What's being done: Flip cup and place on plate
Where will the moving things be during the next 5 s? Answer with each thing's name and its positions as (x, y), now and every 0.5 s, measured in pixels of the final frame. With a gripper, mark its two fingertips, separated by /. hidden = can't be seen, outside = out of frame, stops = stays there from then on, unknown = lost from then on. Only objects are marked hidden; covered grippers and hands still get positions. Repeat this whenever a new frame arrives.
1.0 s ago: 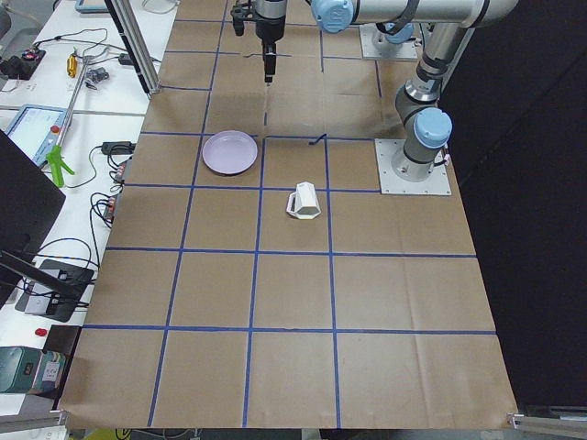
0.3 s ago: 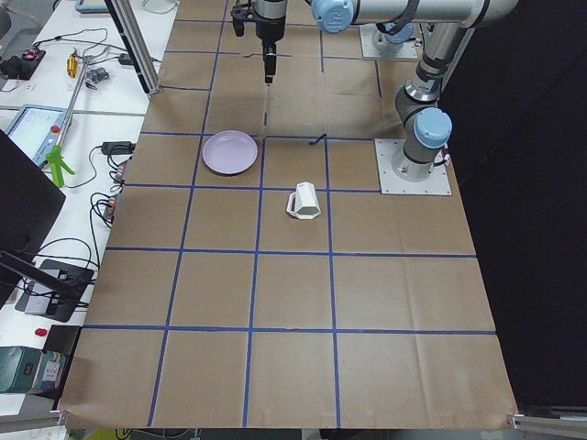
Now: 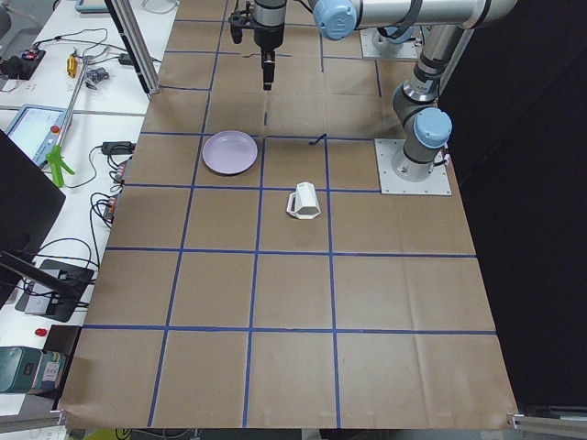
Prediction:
black two-finger gripper: (267, 90)/(268, 81) (279, 134)/(279, 123) (291, 178)/(290, 165) (291, 214)/(291, 198) (294, 224)/(295, 206) (299, 216)/(300, 199) (304, 210)/(305, 193) (306, 207)/(307, 191) (307, 203)/(308, 194) stops

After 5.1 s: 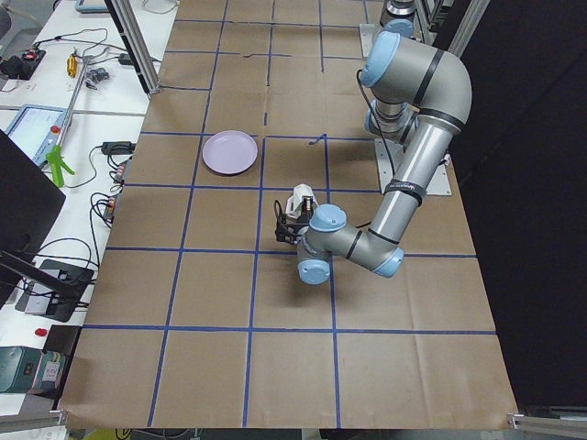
white faceted mug: (302, 203) (287, 187) (271, 171) (255, 157) (237, 144) (228, 138) (224, 136) (230, 140) stops
black two-finger gripper: (305, 203)/(307, 198) (287, 186)/(289, 182) (270, 170)/(271, 166) (253, 153)/(254, 150) (241, 135)/(242, 132) (234, 126)/(235, 124) (231, 125)/(231, 122) (233, 128)/(234, 125) (227, 128)/(241, 118) (234, 116)/(249, 104) (250, 101)/(258, 91)

